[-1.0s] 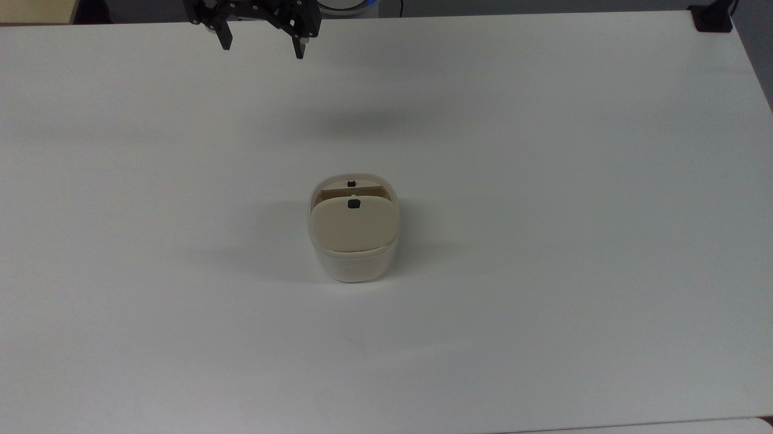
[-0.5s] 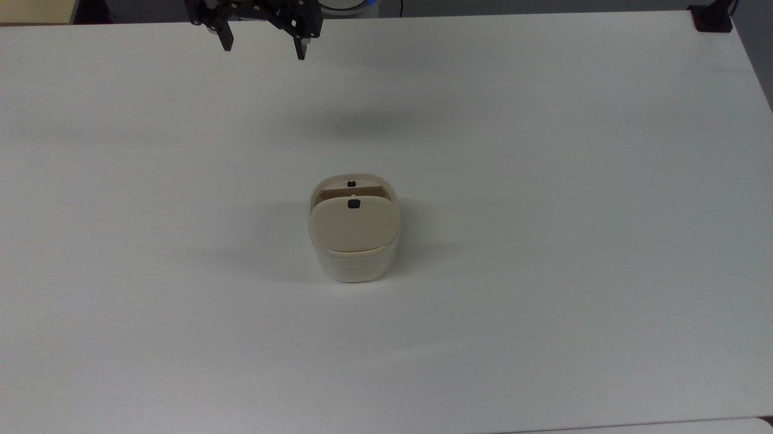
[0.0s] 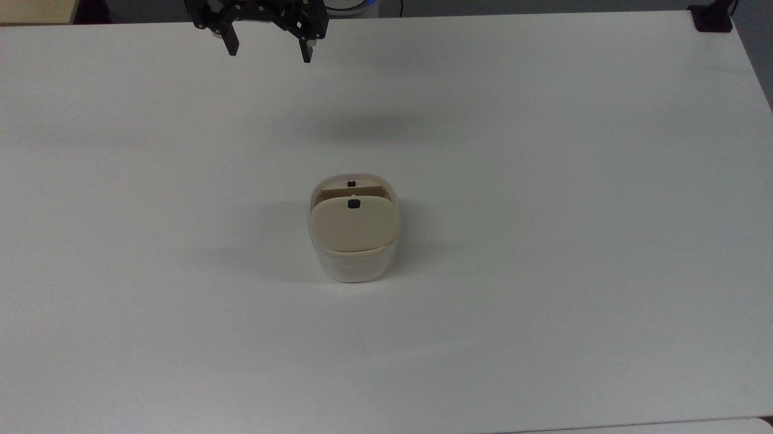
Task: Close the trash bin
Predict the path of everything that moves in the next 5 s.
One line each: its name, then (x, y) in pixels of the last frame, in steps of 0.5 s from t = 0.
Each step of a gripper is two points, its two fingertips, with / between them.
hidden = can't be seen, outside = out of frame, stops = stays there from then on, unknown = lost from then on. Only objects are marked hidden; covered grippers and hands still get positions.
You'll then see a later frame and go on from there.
gripper: (240, 55)/(306, 61) (244, 62)/(302, 68) (276, 108)/(278, 108) (279, 151)/(280, 151) (289, 181)/(290, 181) (350, 223)/(351, 223) (352, 208)/(353, 208) (353, 201)/(353, 201) (363, 209)/(363, 209) (364, 209)/(364, 209) (344, 138)/(349, 138)

